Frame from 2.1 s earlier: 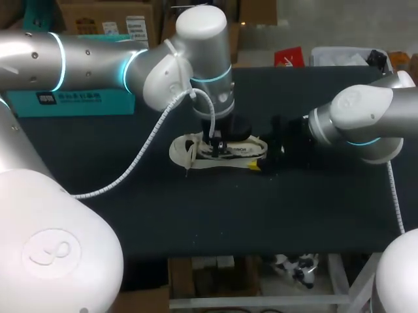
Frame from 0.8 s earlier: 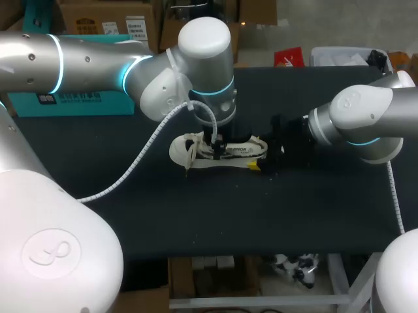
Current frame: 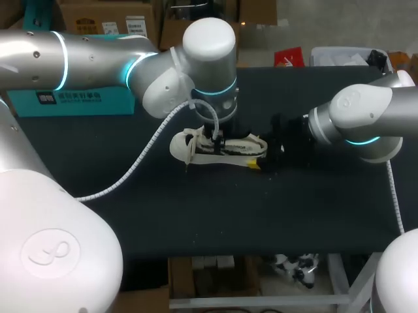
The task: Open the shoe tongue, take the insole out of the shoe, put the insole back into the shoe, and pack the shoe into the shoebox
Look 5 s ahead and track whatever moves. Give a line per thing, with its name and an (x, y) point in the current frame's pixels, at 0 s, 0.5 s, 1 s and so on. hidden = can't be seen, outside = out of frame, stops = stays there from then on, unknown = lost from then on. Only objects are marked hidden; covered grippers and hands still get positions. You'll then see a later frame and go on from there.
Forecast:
robot's left gripper: (222, 145) (222, 145) (231, 142) (230, 135) (224, 138) (228, 138) (225, 148) (225, 154) stops

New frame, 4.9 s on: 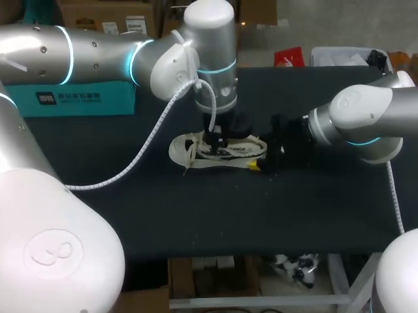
blue and white insole: (221, 150) (221, 149) (222, 148) (222, 148) (222, 148) (223, 149) (223, 147) (227, 142) (229, 139) (232, 137) (235, 135)
robot's left gripper: (223, 154) (223, 151) (224, 146) (225, 146) (226, 146) (230, 148) (235, 142) (230, 136) (232, 132) (236, 131) (241, 135)

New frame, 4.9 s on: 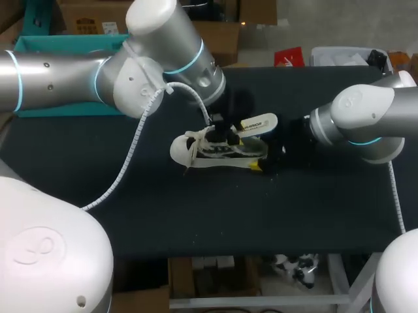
blue and white insole: (234, 135) (235, 135) (235, 135) (236, 134) (237, 134) (239, 131) (248, 123) (258, 114) (254, 105) (241, 97) (202, 104)
robot's left gripper: (240, 134) (242, 139) (243, 136) (245, 131) (245, 130) (248, 130) (252, 116) (260, 107) (258, 95) (233, 89) (193, 96)
robot's right gripper: (256, 154) (256, 154) (256, 154) (256, 154) (256, 154) (256, 154) (256, 153) (270, 148) (286, 137) (287, 116) (268, 101)

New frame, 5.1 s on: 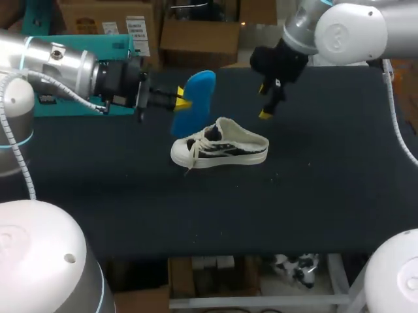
white and black canvas shoe: (219, 146) (219, 146) (219, 146) (219, 146) (219, 146) (219, 144) (219, 142) (222, 154) (226, 156) stops
blue and white insole: (194, 105) (159, 123) (144, 135) (137, 142) (137, 143) (151, 124) (167, 100) (180, 91) (180, 91) (183, 93) (186, 94)
robot's left gripper: (184, 99) (147, 117) (133, 129) (129, 136) (129, 136) (138, 118) (160, 91) (171, 81) (171, 81) (175, 83) (178, 82)
robot's right gripper: (264, 102) (248, 108) (238, 118) (233, 126) (230, 128) (229, 127) (232, 128) (234, 142) (240, 146) (248, 147) (254, 146)

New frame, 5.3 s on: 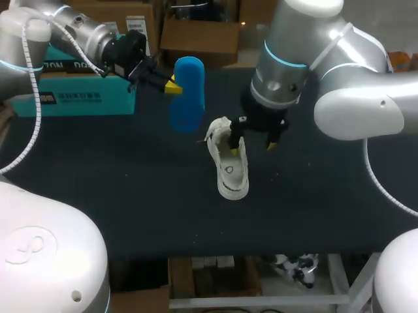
blue and white insole: (187, 95) (196, 116) (199, 119) (202, 119) (204, 119) (204, 119) (204, 119) (204, 120) (207, 124) (218, 137) (228, 144)
robot's left gripper: (178, 85) (183, 105) (186, 107) (190, 107) (191, 106) (191, 106) (190, 106) (191, 106) (193, 115) (205, 132) (216, 138)
robot's right gripper: (254, 146) (270, 151) (274, 164) (272, 165) (267, 165) (260, 161) (262, 162) (256, 163) (254, 163) (250, 164) (247, 163)

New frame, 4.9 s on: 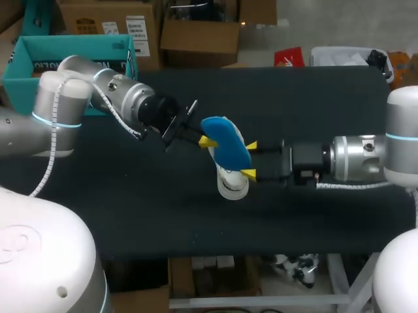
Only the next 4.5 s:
blue and white insole: (227, 144) (229, 146) (232, 158) (235, 169) stops
robot's left gripper: (214, 138) (216, 140) (203, 138) (200, 128) (203, 126) (204, 125) (205, 125) (207, 122) (202, 125) (197, 134)
robot's right gripper: (247, 163) (247, 164) (251, 171) (250, 179) (246, 181) stops

